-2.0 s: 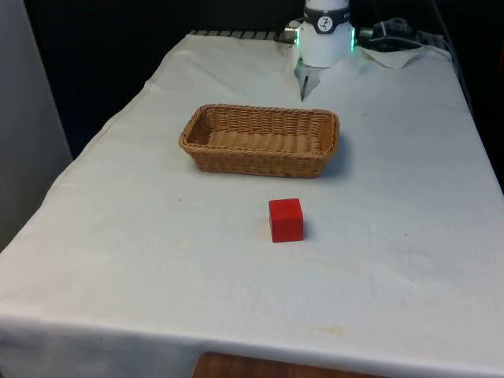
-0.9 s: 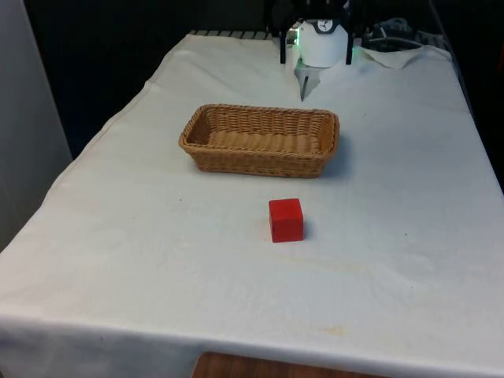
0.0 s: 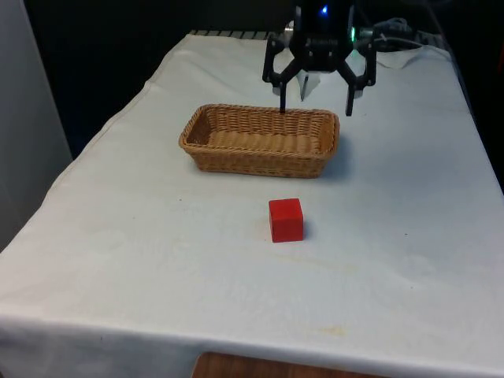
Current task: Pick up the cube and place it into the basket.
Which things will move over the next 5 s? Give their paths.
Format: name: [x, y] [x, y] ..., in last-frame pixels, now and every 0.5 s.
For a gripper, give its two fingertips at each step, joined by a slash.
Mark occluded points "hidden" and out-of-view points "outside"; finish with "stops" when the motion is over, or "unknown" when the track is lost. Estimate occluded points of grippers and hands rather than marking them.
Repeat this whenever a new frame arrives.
red cube: [286, 220] [286, 220] [286, 220] [286, 220] [286, 220] [286, 220] [286, 220] [286, 220] [285, 220] [284, 220] [285, 194]
black two-finger gripper: [283, 112]/[349, 115] [282, 133]/[347, 134] [273, 154]/[339, 151] [267, 173]/[331, 169] [265, 189]/[327, 184] [260, 203]/[321, 197] [256, 213]/[314, 208] [254, 221]/[312, 216] [262, 226]/[306, 223] [267, 228]/[302, 225] [266, 202]/[304, 200]

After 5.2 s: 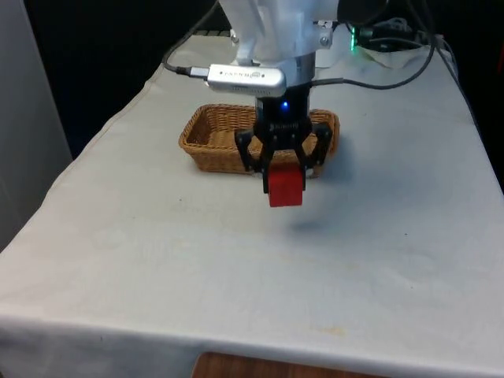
red cube: [285, 184] [286, 157] [287, 129] [289, 111] [292, 97] [284, 94] [266, 104] [247, 119] [244, 128] [250, 131] [251, 133]
black two-finger gripper: [266, 192]/[304, 190] [267, 165]/[304, 162] [268, 137]/[305, 135] [271, 119]/[307, 118] [274, 105]/[309, 102] [268, 101]/[301, 98] [250, 111]/[282, 108] [232, 125]/[263, 122] [230, 135]/[259, 132] [236, 138]/[265, 136] [234, 126]/[269, 124]

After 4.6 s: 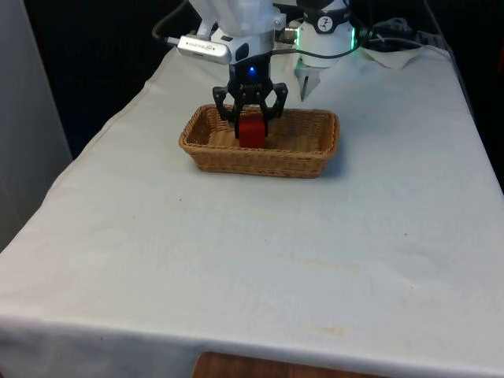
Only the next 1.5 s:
black two-finger gripper: [237, 138]/[266, 136] [233, 124]/[269, 121] [229, 109]/[272, 106] [225, 95]/[276, 91]

